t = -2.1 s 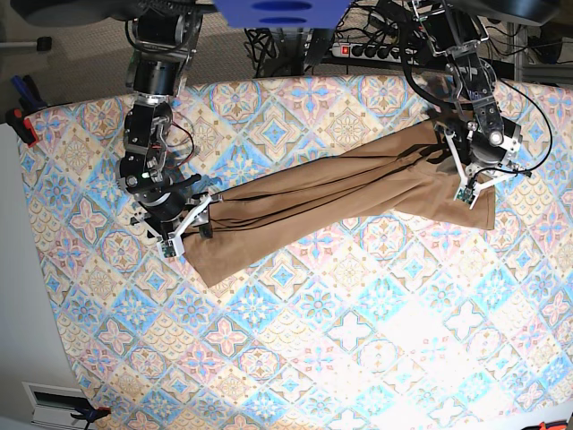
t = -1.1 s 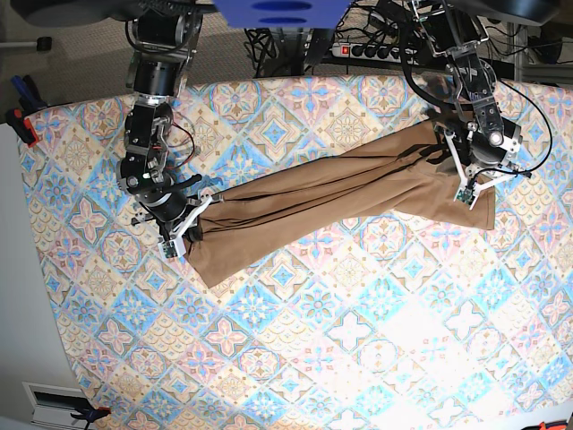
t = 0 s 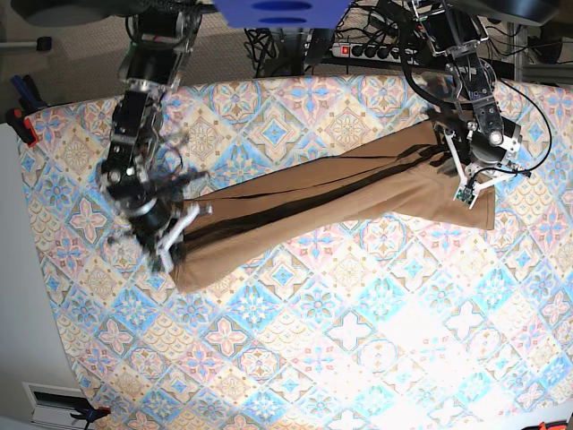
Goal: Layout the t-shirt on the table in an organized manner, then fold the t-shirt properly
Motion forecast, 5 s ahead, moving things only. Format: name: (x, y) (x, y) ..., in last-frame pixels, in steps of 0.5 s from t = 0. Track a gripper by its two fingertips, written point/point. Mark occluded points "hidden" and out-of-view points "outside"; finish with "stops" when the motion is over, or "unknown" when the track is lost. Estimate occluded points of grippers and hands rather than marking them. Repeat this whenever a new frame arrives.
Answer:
robot's left gripper: (474, 172)/(473, 171) (474, 172)/(473, 171) (473, 168)/(473, 168) (471, 161)/(470, 161) (462, 142)/(461, 141) (474, 147)/(455, 136) (463, 164)/(444, 156) (455, 214)/(435, 206) (500, 222)/(479, 217) stops
robot's right gripper: (171, 245)/(170, 246) (174, 204)/(173, 204) (179, 181)/(178, 181) (159, 178)/(158, 178) (159, 177)/(158, 177) (167, 177)/(148, 178) (165, 177)/(147, 178) (149, 204)/(137, 198) (153, 210)/(144, 202) (205, 215)/(194, 210) (216, 212)/(208, 209)

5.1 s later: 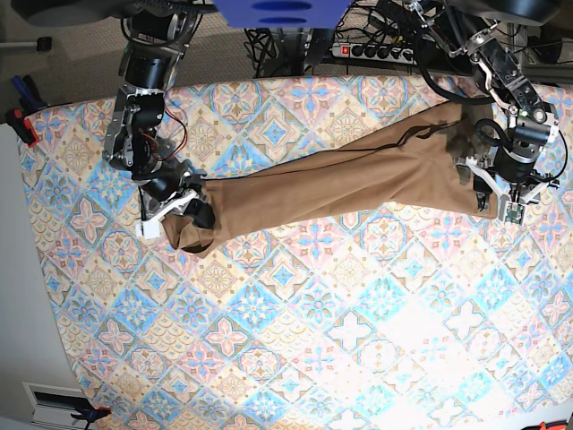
brown t-shirt: (340, 181) (302, 188) (285, 192) (308, 188) (316, 186) stops
robot's left gripper: (503, 221)/(482, 216) (505, 210)/(484, 206) (498, 204)/(477, 200) (498, 203)/(477, 199) (497, 200)/(476, 196) (497, 200)/(477, 196) (497, 200)/(477, 196) (497, 200)/(476, 196) (496, 197)/(475, 193) (497, 197)/(476, 193) (499, 191)/(478, 187)
robot's right gripper: (216, 210)/(213, 209) (155, 208)/(153, 207) (125, 240)/(121, 239) (188, 212)/(184, 212) (217, 203)/(213, 204) (240, 232)/(236, 233) (256, 235)/(246, 240) (285, 223)/(258, 238) (269, 236)/(269, 236) (225, 252)/(225, 252) (236, 213)/(236, 213)

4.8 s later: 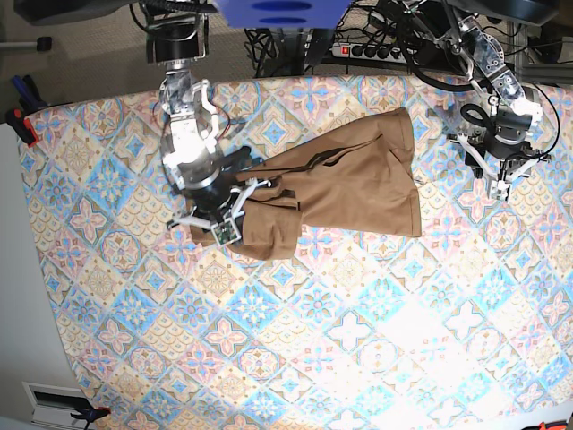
robot's left gripper: (500, 189)/(479, 184) (487, 193)/(466, 190) (455, 207)/(434, 204) (444, 184)/(430, 185) (416, 184)/(402, 182) (417, 171)/(402, 170) (387, 170)/(383, 170) (390, 170)/(377, 168) (402, 160)/(388, 158) (409, 160)/(396, 159) (410, 165)/(397, 165)
robot's right gripper: (224, 236)/(224, 236) (239, 200)/(238, 200) (223, 205)/(214, 207) (232, 184)/(202, 191) (233, 185)/(202, 192) (232, 185)/(202, 193) (231, 185)/(201, 193) (228, 185)/(197, 193) (228, 185)/(198, 193) (227, 185)/(197, 193) (233, 182)/(203, 192)

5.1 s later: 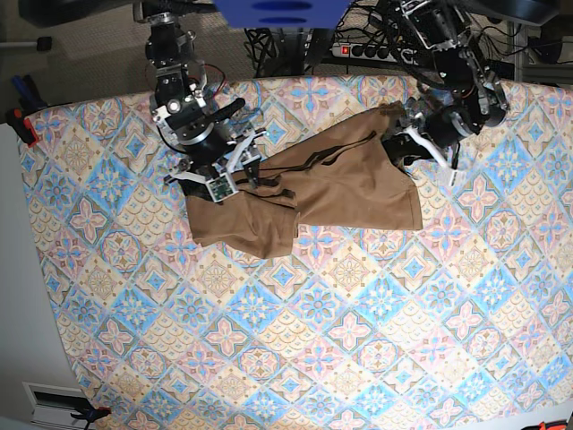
brown t-shirt: (317, 185) (316, 187) (314, 193) (360, 203) (363, 202) (353, 207) (335, 212) (320, 217) (311, 217) (307, 213) (303, 209)
robot's left gripper: (402, 168)/(389, 168) (392, 172)/(378, 171) (392, 189)/(391, 189) (461, 210)/(460, 210) (448, 214)/(446, 214) (421, 231)/(420, 230) (397, 252)/(396, 251) (333, 259)/(332, 257) (274, 220)/(273, 218) (276, 185)/(276, 183) (244, 210)/(236, 195)

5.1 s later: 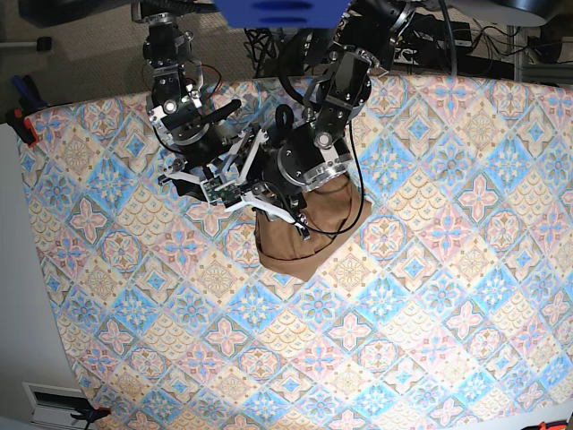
brown t-shirt: (303, 208) (303, 208) (303, 208) (294, 199) (295, 193) stops
robot's left gripper: (244, 216)/(236, 201) (282, 258)/(271, 246) (311, 256)/(310, 255) (274, 232)/(274, 232) (287, 261)/(287, 261) (341, 272)/(340, 272) (327, 239)/(326, 239) (332, 234)/(332, 233) (333, 234)/(333, 233) (344, 249)/(343, 248) (360, 255)/(360, 255)
robot's right gripper: (236, 180)/(206, 191) (229, 182)/(199, 192) (230, 181)/(200, 191) (231, 157)/(201, 167) (219, 168)/(212, 170) (233, 194)/(233, 194) (265, 227)/(265, 227) (278, 254)/(278, 254) (279, 221)/(279, 221) (253, 217)/(253, 217) (233, 229)/(233, 229)

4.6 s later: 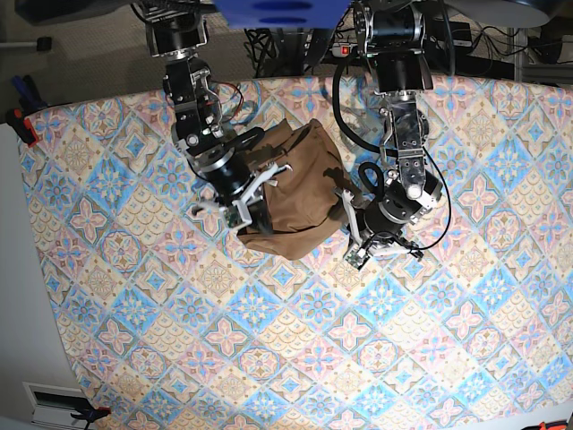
robot's left gripper: (346, 256)/(345, 256) (361, 245)/(361, 245) (380, 204)/(380, 203) (396, 152)/(396, 152) (400, 106)/(400, 106) (405, 56)/(404, 56) (403, 30)/(402, 30) (408, 40)/(408, 40) (372, 20)/(371, 20) (389, 22)/(389, 22) (420, 43)/(419, 42)
robot's right gripper: (257, 222)/(257, 222) (222, 228)/(222, 228) (182, 147)/(182, 147) (150, 126)/(150, 126) (141, 81)/(141, 81) (139, 27)/(139, 27) (156, 26)/(156, 26) (152, 14)/(152, 14) outside (170, 3)/(170, 3) (116, 23)/(116, 23)

